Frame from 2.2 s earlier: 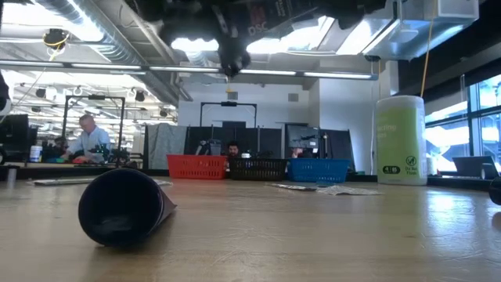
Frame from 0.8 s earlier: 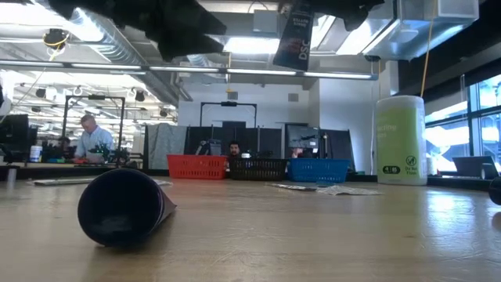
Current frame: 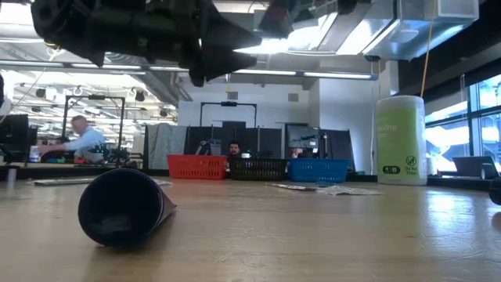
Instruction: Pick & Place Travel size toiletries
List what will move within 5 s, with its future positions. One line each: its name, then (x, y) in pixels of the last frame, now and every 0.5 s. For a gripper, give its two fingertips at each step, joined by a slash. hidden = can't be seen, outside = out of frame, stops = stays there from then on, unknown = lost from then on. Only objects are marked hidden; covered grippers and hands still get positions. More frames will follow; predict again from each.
dark DSC toiletry tube: (282, 5) hidden hidden hidden hidden hidden hidden hidden hidden hidden (200, 78)
robot's left gripper: (257, 61)/(261, 43) outside outside outside outside outside outside outside outside (200, 30)/(200, 30) (190, 70)/(190, 70)
robot's right gripper: outside outside outside outside outside outside outside outside (349, 36)/(349, 41) (352, 63)/(352, 64) (349, 66)/(349, 66)

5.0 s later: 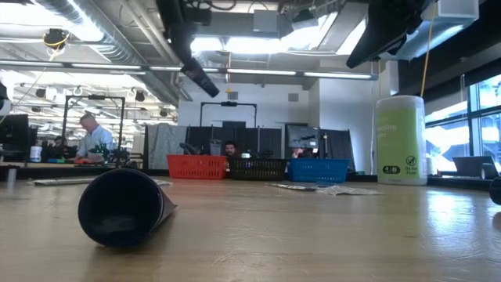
dark DSC toiletry tube: (200, 78) (188, 103) (181, 125) (185, 136) (187, 139) (188, 147) (188, 151) (186, 152) (187, 152) (187, 144) (182, 146)
robot's left gripper: (190, 70)/(190, 70) (178, 89)/(178, 89) (172, 112)/(172, 112) (181, 117)/(181, 117) (182, 123)/(182, 123) (179, 138)/(179, 138) (182, 140)/(182, 140) (179, 139)/(179, 139) (183, 139)/(183, 139) (182, 131)/(182, 131) (177, 133)/(177, 133)

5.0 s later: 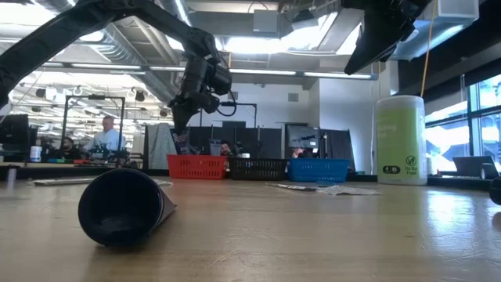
robot's left gripper: (177, 133)/(177, 133) (176, 136)/(176, 136) (173, 143)/(173, 143) (171, 144)/(172, 144) (179, 125)/(182, 125) (192, 77)/(194, 74) (206, 49)/(206, 47) (191, 49)/(191, 48) (173, 49)/(173, 49) (148, 45)/(147, 44) (110, 62)/(110, 61)
robot's right gripper: (347, 73)/(347, 73) (347, 73)/(347, 73) (347, 73)/(347, 73) (347, 73)/(347, 73) (347, 73)/(347, 73) (348, 71)/(347, 71) (351, 58)/(351, 58) (360, 68)/(360, 68) (382, 77)/(382, 77) (440, 91)/(440, 91) (437, 95)/(436, 96)

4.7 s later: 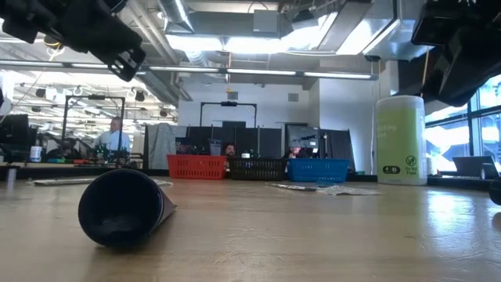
robot's left gripper: (141, 42)/(140, 41) (87, 80)/(87, 80) outside outside outside outside outside outside outside outside outside
robot's right gripper: (446, 94)/(445, 95) (428, 94)/(427, 95) (429, 72)/(429, 73) (431, 69)/(427, 73) (432, 67)/(425, 74) (434, 66)/(424, 75) (435, 65)/(424, 76) (435, 64)/(423, 76) (434, 65)/(424, 75) (431, 67)/(424, 75) (430, 68)/(424, 74)

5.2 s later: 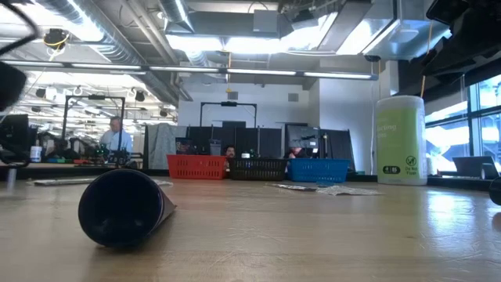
robot's left gripper: outside (11, 142)/(12, 138) (94, 107)/(80, 87) (26, 163)/(18, 158) (28, 178)/(18, 172) (60, 162)/(61, 154) (61, 113)/(63, 117) (23, 157)/(23, 173) (35, 174)/(38, 187) (5, 192)/(6, 209) (17, 166)/(21, 177)

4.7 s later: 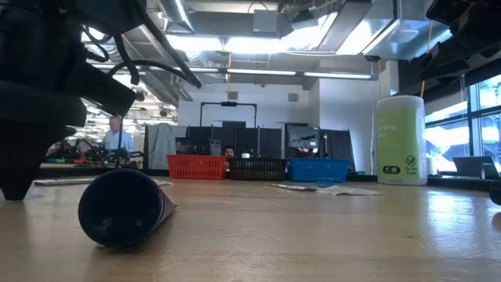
white printed sachet: (9, 195) (4, 193) (4, 193) (3, 189) (3, 186) (5, 189) (9, 192) (12, 196) (18, 198) (20, 198) (28, 185)
robot's left gripper: (5, 194)/(4, 211) (19, 151)/(26, 158) (10, 167)/(18, 178) outside outside outside (21, 192)/(23, 199) (23, 178)/(26, 184) (13, 191)/(19, 196) (3, 202)/(8, 208) (13, 205)/(13, 206)

